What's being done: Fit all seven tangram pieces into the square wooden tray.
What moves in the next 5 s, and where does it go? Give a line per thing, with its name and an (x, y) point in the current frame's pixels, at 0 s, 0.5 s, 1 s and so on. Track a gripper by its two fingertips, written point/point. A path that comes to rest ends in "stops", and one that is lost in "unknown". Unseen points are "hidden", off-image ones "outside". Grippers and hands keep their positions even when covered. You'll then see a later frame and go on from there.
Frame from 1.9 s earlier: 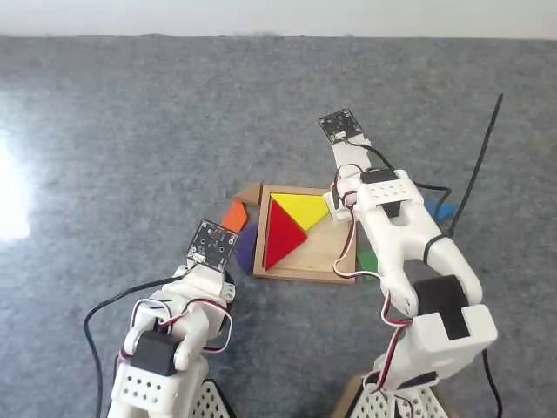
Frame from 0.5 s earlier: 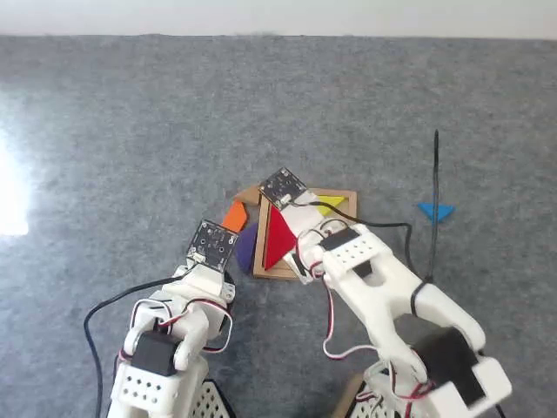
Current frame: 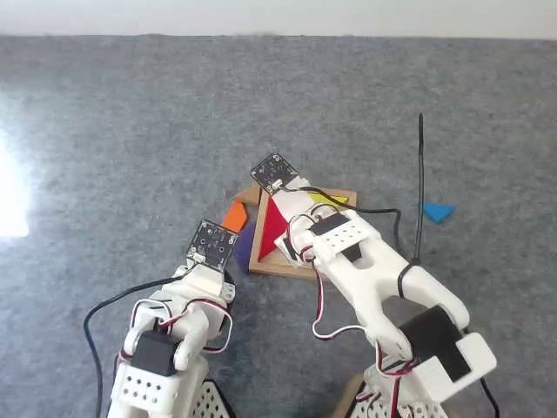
left gripper: (211, 261)/(218, 264) (211, 261)/(218, 264) (211, 261)/(218, 264) (211, 261)/(218, 264) (211, 261)/(218, 264) (211, 261)/(218, 264) (191, 248)/(201, 251) (165, 232)/(179, 236) (166, 220)/(182, 224) (209, 214)/(225, 220) (223, 216)/(241, 223)
right gripper: (298, 238)/(305, 233) (305, 239)/(312, 233) (307, 239)/(314, 234) (321, 235)/(328, 231) (360, 231)/(368, 228) (408, 236)/(417, 234) (415, 245)/(423, 243) (411, 254)/(419, 253) (409, 260)/(417, 259) stops

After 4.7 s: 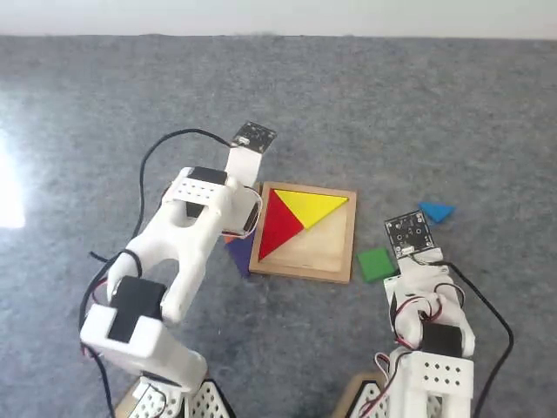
orange parallelogram: (233, 223) (231, 226) (226, 227) (214, 221) (205, 218) (207, 220) (206, 219) hidden hidden hidden (319, 218)
left gripper: (225, 212)/(242, 218) (221, 219)/(240, 227) (214, 224)/(236, 232) (201, 215)/(222, 220) (191, 210)/(214, 212) (197, 217)/(225, 220) (202, 215)/(227, 219) (231, 213)/(253, 219) (259, 210)/(279, 219) (300, 207)/(318, 218) (310, 212)/(329, 223)

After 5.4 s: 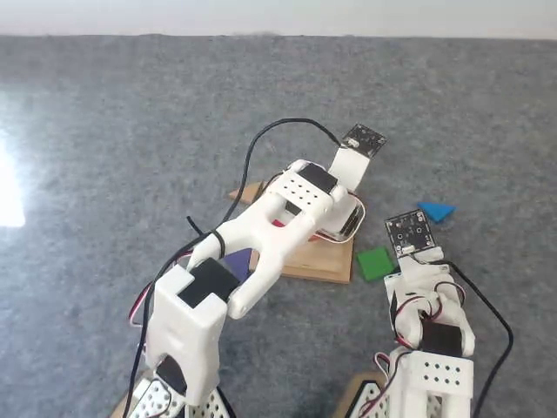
orange parallelogram: (328, 222) (327, 227) (320, 241) (320, 241) (320, 241) (321, 241) (321, 241) (326, 238) hidden hidden hidden
left gripper: (319, 216)/(338, 227) (316, 216)/(337, 228) (297, 201)/(319, 210) (293, 202)/(316, 212) (298, 225)/(318, 235) (303, 230)/(322, 241) (309, 236)/(327, 247) (316, 234)/(335, 246) (325, 223)/(343, 235) (328, 218)/(346, 230) (328, 218)/(346, 230)

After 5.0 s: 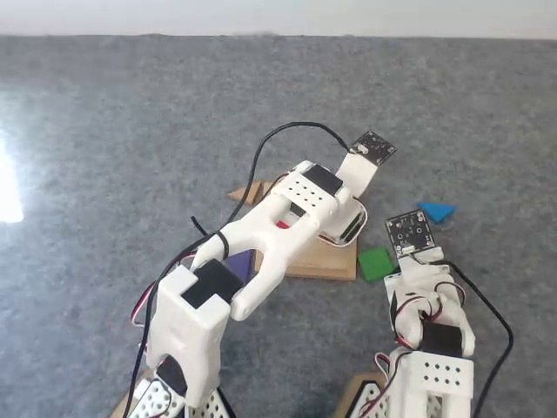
left gripper: (328, 218)/(346, 230) (324, 210)/(343, 222) (229, 201)/(253, 205) (204, 212)/(231, 214) (185, 204)/(223, 199) (182, 200)/(221, 195) stops
right gripper: (409, 260)/(417, 259) (409, 260)/(417, 259) (409, 260)/(417, 259) (409, 260)/(417, 259) (408, 257)/(424, 252) (416, 241)/(436, 236) (394, 244)/(419, 239) (360, 259)/(384, 248) (361, 265)/(388, 253) (359, 267)/(386, 255) (350, 272)/(376, 259)

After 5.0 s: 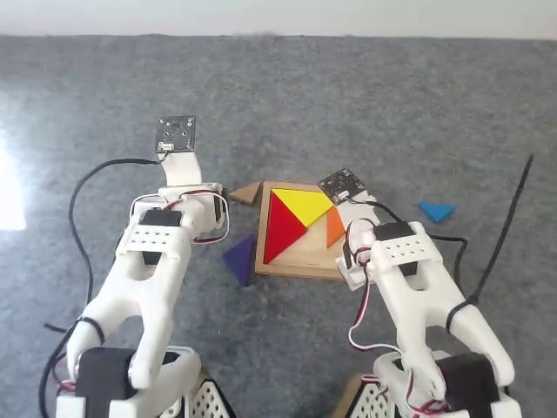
green square: hidden hidden hidden hidden hidden (400, 238) (398, 249) (396, 260) stops
left gripper: (185, 199)/(224, 193) (185, 199)/(224, 193) (185, 199)/(224, 193) (185, 199)/(224, 193) (185, 199)/(224, 193) (184, 199)/(223, 193) (207, 187)/(239, 192) (230, 175)/(254, 190) (237, 180)/(259, 199) (236, 186)/(258, 203) (235, 188)/(257, 206)
right gripper: (350, 272)/(376, 259) (357, 272)/(384, 259) (359, 271)/(387, 259) (360, 270)/(389, 257) (389, 252)/(419, 242) (386, 243)/(416, 233) (384, 253)/(414, 245) (382, 264)/(412, 256) stops

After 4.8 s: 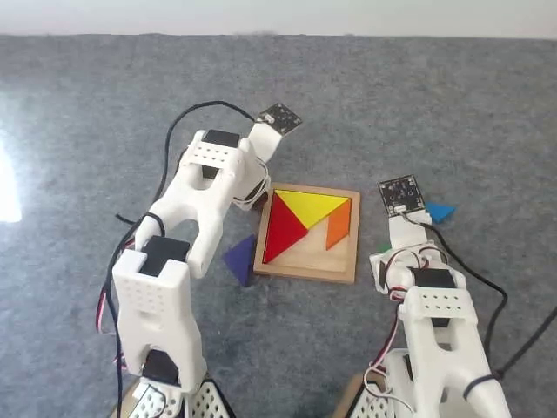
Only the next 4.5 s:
small brown triangle: hidden hidden hidden hidden (206, 197) hidden hidden (238, 234) (238, 234) hidden
left gripper: (236, 187)/(258, 206) (235, 190)/(257, 207) (234, 192)/(257, 208) (220, 193)/(243, 206) (202, 195)/(227, 202) (211, 198)/(239, 207) (224, 206)/(253, 216) (233, 217)/(262, 228) (233, 229)/(259, 239) (232, 233)/(258, 243)

